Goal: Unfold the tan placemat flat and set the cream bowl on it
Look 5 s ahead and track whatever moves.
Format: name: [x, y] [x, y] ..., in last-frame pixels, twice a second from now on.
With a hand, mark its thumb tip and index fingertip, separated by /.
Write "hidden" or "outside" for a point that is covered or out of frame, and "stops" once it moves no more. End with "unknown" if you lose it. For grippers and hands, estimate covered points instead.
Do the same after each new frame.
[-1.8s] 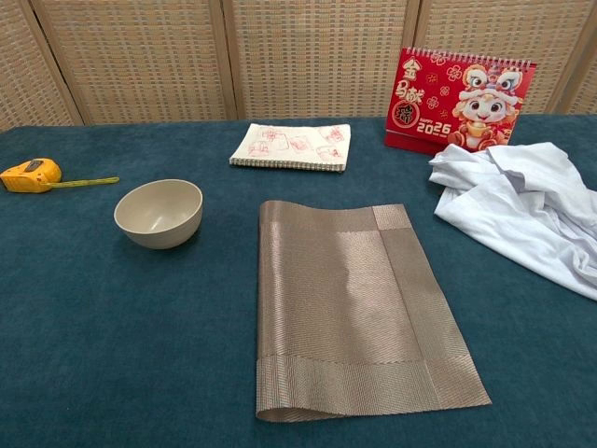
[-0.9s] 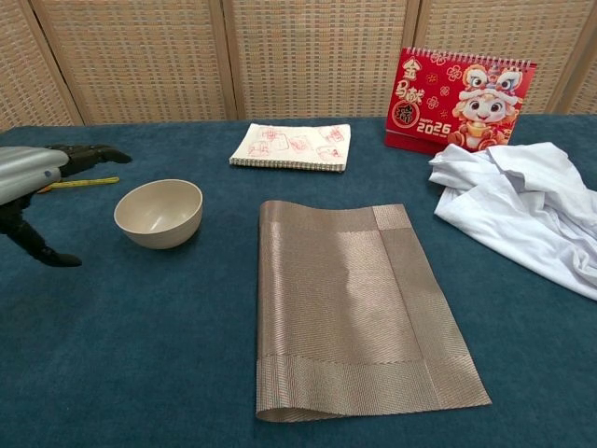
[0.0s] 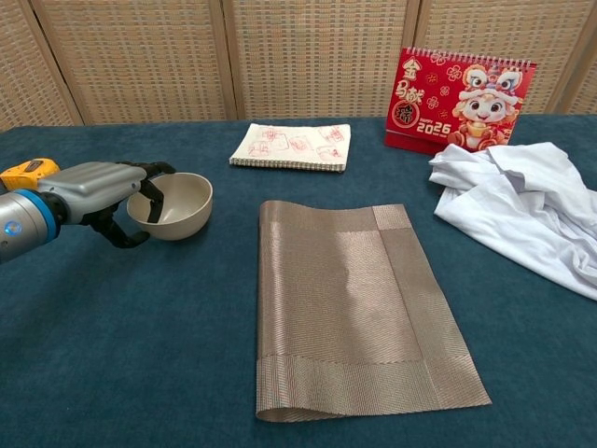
cream bowl: [170, 206] [137, 138] [127, 156] [128, 158] stops
tan placemat: [353, 315] [353, 315] [353, 315] [353, 315] [353, 315] [353, 315] [353, 315] [353, 315] [350, 315] [341, 314] [339, 314]
left robot hand: [148, 235]/[152, 221] [122, 162]/[124, 147] [117, 175]/[117, 159] [61, 158]/[68, 95] [17, 145]/[30, 44] outside outside outside outside outside outside
right robot hand: outside outside outside outside outside [584, 365]/[508, 327] [529, 421]/[453, 379] [514, 413]/[447, 375] [490, 407]/[431, 371] [465, 395]/[425, 370] [458, 389]/[437, 379]

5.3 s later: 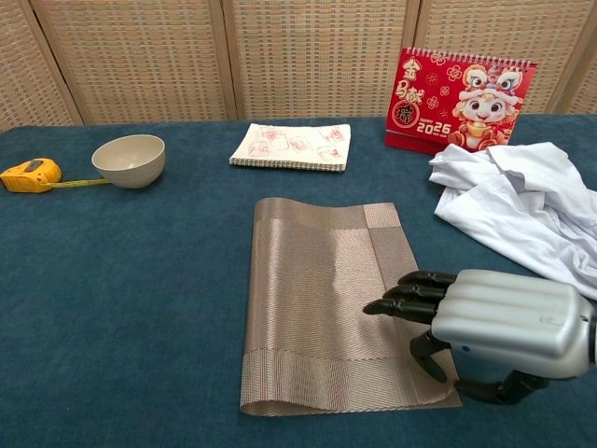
tan placemat: [339, 314] [339, 314] [337, 314] [331, 312] [294, 291] [256, 291] [241, 304] [250, 310] stops
right robot hand: [456, 385]/[444, 381] [459, 382]/[453, 381] [414, 332]/[409, 331] [279, 300]/[273, 301] [123, 280]/[118, 281] [46, 268]/[39, 267] [46, 236]/[0, 212] [205, 245]/[113, 198] [372, 312]/[274, 270] [443, 401]/[349, 369] [444, 430]/[353, 395]

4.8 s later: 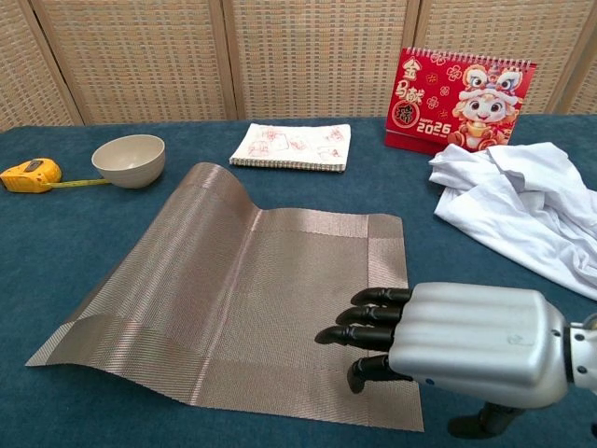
tan placemat: [250, 310] [250, 310] [250, 309] [248, 307] [250, 308] [259, 314] [280, 332] [304, 338] [310, 341] [318, 342] [324, 342]
right robot hand: [450, 427]/[356, 391] [435, 435]/[347, 402] [420, 433]/[337, 400] [402, 415]/[335, 386] [385, 392]/[353, 384] [412, 379]/[400, 385] [473, 389]/[465, 398] [506, 374]/[500, 384] [508, 378]/[500, 388] [550, 362]/[468, 314] [595, 299]/[472, 209]

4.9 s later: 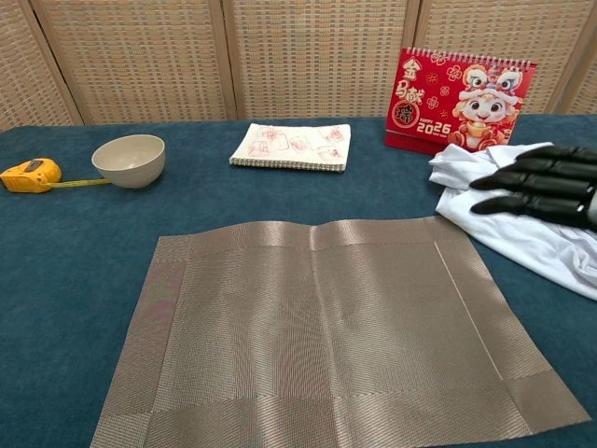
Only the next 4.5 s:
cream bowl: [129, 161] [129, 161] [129, 161] [129, 161] [139, 161] [159, 139] [237, 145] [332, 242] [325, 296] [301, 308]
left robot hand: outside [38, 175]/[44, 77] [103, 171]/[122, 94] [108, 193]/[132, 134] [131, 184]/[137, 159] [142, 154]/[146, 134] [203, 162]/[211, 143] [285, 262]/[296, 246] [273, 313]/[285, 301] [226, 314]/[322, 215]

